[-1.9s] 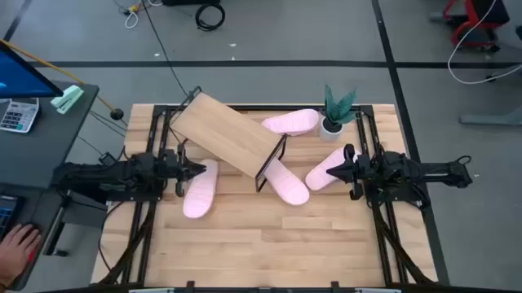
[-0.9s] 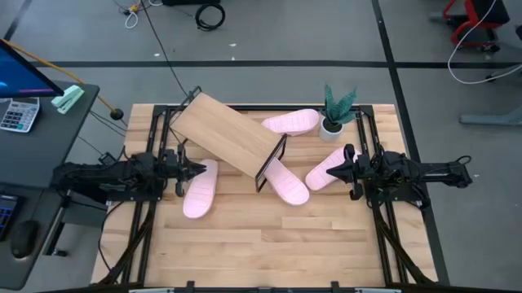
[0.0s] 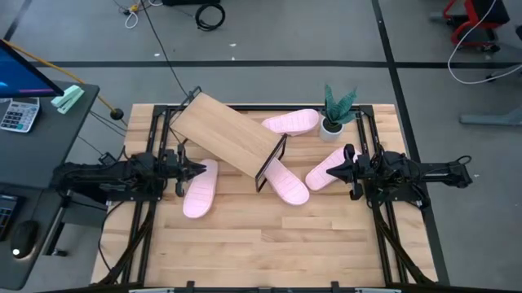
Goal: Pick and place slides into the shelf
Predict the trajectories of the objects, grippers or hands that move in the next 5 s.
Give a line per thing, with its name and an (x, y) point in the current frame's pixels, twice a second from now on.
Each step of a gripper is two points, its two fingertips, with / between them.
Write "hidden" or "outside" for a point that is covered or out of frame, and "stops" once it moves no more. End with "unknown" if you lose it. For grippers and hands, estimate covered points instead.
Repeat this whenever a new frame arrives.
robot's left gripper: (206, 167)/(206, 171) (206, 168)/(206, 170) (206, 167)/(206, 169) (206, 164)/(206, 167) (204, 159)/(204, 161) (203, 151)/(203, 154) (225, 136)/(226, 139) (222, 173)/(224, 180) (213, 216)/(215, 223) (212, 232)/(213, 235) (214, 225)/(217, 230)
robot's right gripper: (326, 172)/(326, 171) (326, 172)/(326, 171) (326, 171)/(326, 171) (326, 171)/(326, 170) (326, 171)/(326, 170) (340, 170)/(340, 169) (371, 154)/(371, 153) (368, 167)/(368, 167) (363, 174)/(362, 173) (362, 174)/(362, 173) (356, 177)/(355, 176)

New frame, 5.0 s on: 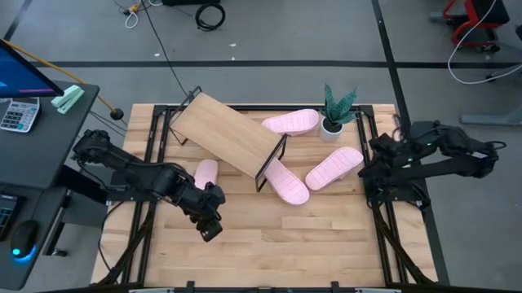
pink slide sandal: (285, 180) (285, 180) (285, 180) (285, 180) (285, 180) (285, 178) (286, 175) (299, 173) (311, 172) (317, 154) (300, 128)
robot's left gripper: (214, 225)/(217, 230) (215, 217)/(220, 225) (212, 214)/(216, 222) (210, 213)/(215, 221) (205, 207)/(211, 215) (200, 209)/(205, 218) (199, 210)/(203, 219) (198, 211)/(202, 220) (199, 210)/(203, 219) (207, 211)/(212, 220) (244, 196)/(249, 204)
robot's right gripper: (356, 177)/(355, 176) (334, 191)/(334, 189) (323, 212)/(318, 201) (316, 215)/(311, 203) (311, 210)/(305, 196) (301, 206)/(297, 197) (296, 184)/(296, 178) (315, 183)/(315, 181) (344, 181)/(344, 179) (356, 145)/(356, 143) (328, 120)/(328, 118)

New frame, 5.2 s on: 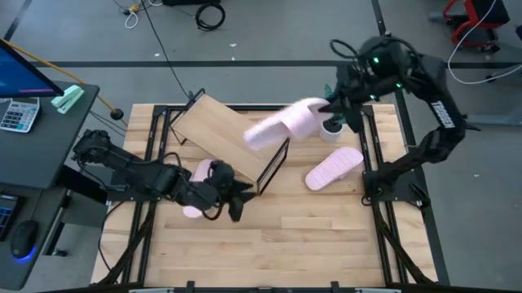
pink slide sandal: (290, 123) (291, 85) (279, 97) (273, 100) (268, 100) (268, 101) (268, 103) (250, 100) (227, 95) (211, 97) (207, 106)
robot's left gripper: (253, 183)/(258, 191) (240, 142)/(248, 148) (230, 118)/(238, 132) (230, 104)/(238, 118) (229, 106)/(234, 116) (230, 110)/(235, 118) (230, 110)/(233, 114) (218, 98)/(221, 101) (196, 104)/(199, 103) (193, 118)/(195, 117) (192, 128)/(194, 126)
robot's right gripper: (318, 111)/(318, 109) (324, 82)/(324, 80) (317, 86)/(316, 84) (306, 95)/(306, 93) (302, 91)/(302, 89) (302, 90)/(302, 88) (302, 92)/(302, 88) (304, 90)/(306, 76) (311, 87)/(315, 72) (311, 87)/(315, 73) (312, 89)/(315, 77)

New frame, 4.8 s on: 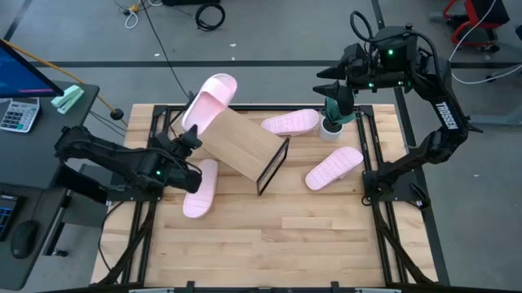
pink slide sandal: (209, 104) (205, 108) (202, 113) (201, 114) (205, 114) (215, 117) (219, 87) (223, 82) (215, 96) (209, 102) (202, 109)
robot's left gripper: (194, 127)/(196, 125) (190, 128)/(192, 127) (189, 134)/(192, 132) (189, 134)/(191, 133) (190, 135)/(192, 134) (196, 135)/(199, 135) (210, 103)/(214, 104) (210, 97)/(211, 94) (198, 116)/(199, 113) (190, 120)/(191, 117) (189, 124)/(191, 121)
robot's right gripper: (312, 89)/(316, 76) (308, 89)/(312, 78) (296, 97)/(300, 87) (289, 98)/(294, 89) stops

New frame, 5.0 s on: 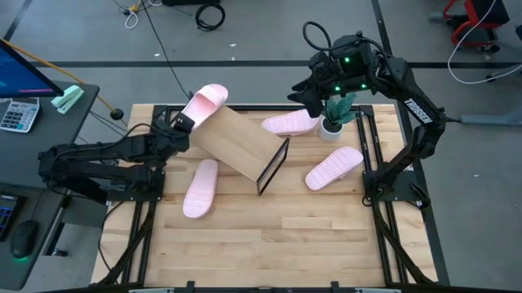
robot's left gripper: (189, 124)/(191, 121) (191, 126)/(193, 123) (192, 128)/(194, 124) (194, 130)/(198, 123) (191, 131)/(193, 128) (192, 129)/(193, 127) (190, 130)/(192, 127) (191, 128)/(192, 126) (192, 134)/(194, 132) (189, 136)/(193, 130) (182, 133)/(186, 128)

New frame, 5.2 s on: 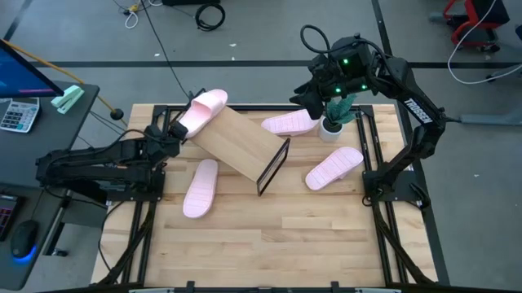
robot's left gripper: (182, 133)/(186, 127) (179, 131)/(184, 122) (181, 127)/(185, 118) (188, 126)/(192, 116) (191, 128)/(195, 116) (188, 137)/(193, 126) (185, 138)/(188, 127) (178, 136)/(182, 124) (183, 133)/(188, 122) (181, 129)/(185, 117) (190, 138)/(195, 130)
robot's right gripper: (289, 101)/(294, 93) (289, 101)/(294, 93) (288, 104)/(293, 95) (288, 104)/(293, 95) (289, 104)/(293, 96) (289, 104)/(293, 96) (290, 106)/(294, 98) (290, 106)/(294, 98) (290, 106)/(294, 98) (291, 107)/(295, 99) (301, 110)/(306, 102)

